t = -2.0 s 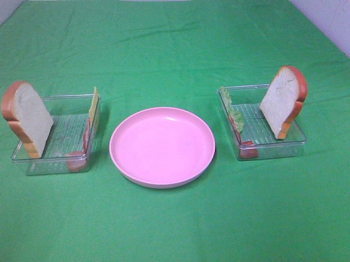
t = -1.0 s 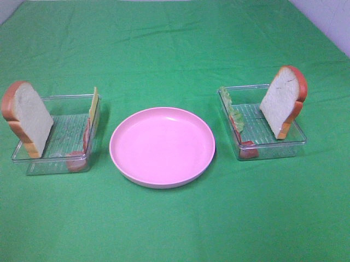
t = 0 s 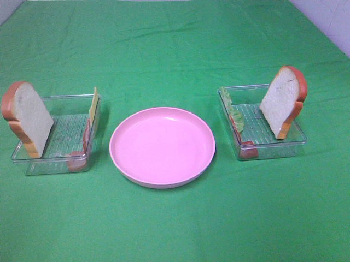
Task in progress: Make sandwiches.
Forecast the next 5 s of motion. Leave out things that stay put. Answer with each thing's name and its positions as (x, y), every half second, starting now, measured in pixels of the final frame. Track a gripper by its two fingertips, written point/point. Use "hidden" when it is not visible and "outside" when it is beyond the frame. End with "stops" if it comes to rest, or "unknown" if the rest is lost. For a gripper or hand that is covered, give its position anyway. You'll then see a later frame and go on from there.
white bread slice: (283, 102) (283, 102) (283, 102) (283, 102) (283, 102) (283, 102) (283, 102) (283, 102) (285, 96) (280, 82) (247, 33)
right gripper: outside outside outside outside outside (298, 73)/(342, 83) (288, 73)/(328, 77) (280, 88)/(315, 91) (284, 85)/(311, 83) (282, 72)/(301, 66) (256, 17)/(272, 16)

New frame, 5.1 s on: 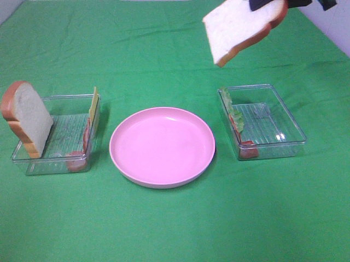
white bread slice: (243, 27) (155, 46) (143, 108) (143, 137) (150, 140) (156, 144) (160, 147) (163, 150) stops
right gripper: (252, 10)/(268, 9) (163, 30)/(177, 29) (149, 96)/(163, 95) (148, 125)/(162, 124) (148, 127)/(171, 129) (154, 127)/(183, 131) (181, 121)/(212, 121) (208, 115)/(240, 112) (217, 103)/(249, 97) (214, 98)/(243, 91) (215, 107)/(241, 101)

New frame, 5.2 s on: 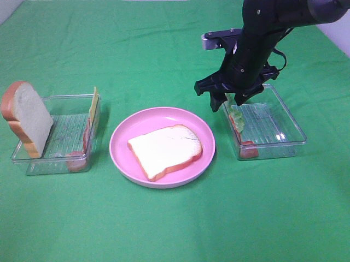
green lettuce leaf: (232, 111) (232, 111) (232, 111) (224, 77) (211, 53) (164, 98) (148, 123) (144, 139) (153, 144) (157, 146) (157, 146)
right gripper: (215, 111)/(240, 105) (221, 106)/(228, 104) (223, 106)/(226, 105) (219, 68)/(223, 67) (210, 40)/(214, 41) (163, 83)/(166, 86) (149, 107)/(151, 110) (148, 119)/(156, 121) (162, 116)/(182, 117) (200, 114)/(228, 110) (221, 126)/(252, 119)

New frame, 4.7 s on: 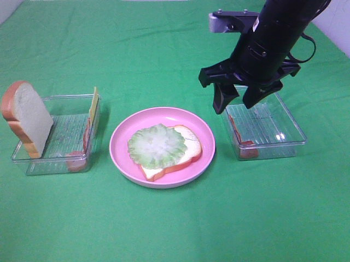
bacon strip: (241, 140) (241, 140) (241, 140) (241, 140) (242, 135) (240, 115) (198, 80) (148, 104) (153, 118) (162, 132) (165, 136)
right gripper: (218, 114)/(248, 108) (223, 131)/(254, 123) (226, 127)/(251, 122) (227, 133)/(249, 128) (235, 127)/(243, 124) (237, 108)/(242, 107) (199, 67)/(203, 68) (148, 92)/(151, 94) (148, 107)/(165, 109) (151, 121)/(185, 122) (200, 113)/(222, 115)

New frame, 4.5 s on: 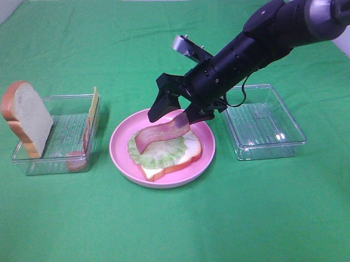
bacon strip: (162, 133) (166, 136) (169, 140) stops
right gripper: (151, 122)/(186, 123) (203, 113)/(225, 115) (255, 103)/(264, 106) outside outside outside outside outside outside outside outside
left gripper: outside outside outside outside outside outside outside outside outside (2, 122)/(21, 121) (32, 129)/(69, 129)

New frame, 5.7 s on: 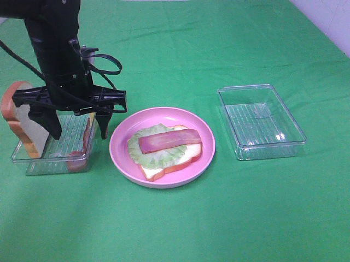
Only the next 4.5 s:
bacon strip: (83, 148) (83, 148) (83, 148) (83, 148) (113, 139) (152, 129) (184, 121) (173, 126) (166, 127) (158, 133)
left gripper: (57, 139)/(104, 139) (69, 142)/(100, 141) (73, 144)/(91, 144) (80, 144)/(85, 144) (112, 135)/(116, 134) (150, 123)/(155, 122) (180, 116)/(184, 113) (153, 126)/(162, 124) (139, 126)/(156, 125) (130, 124)/(157, 124)

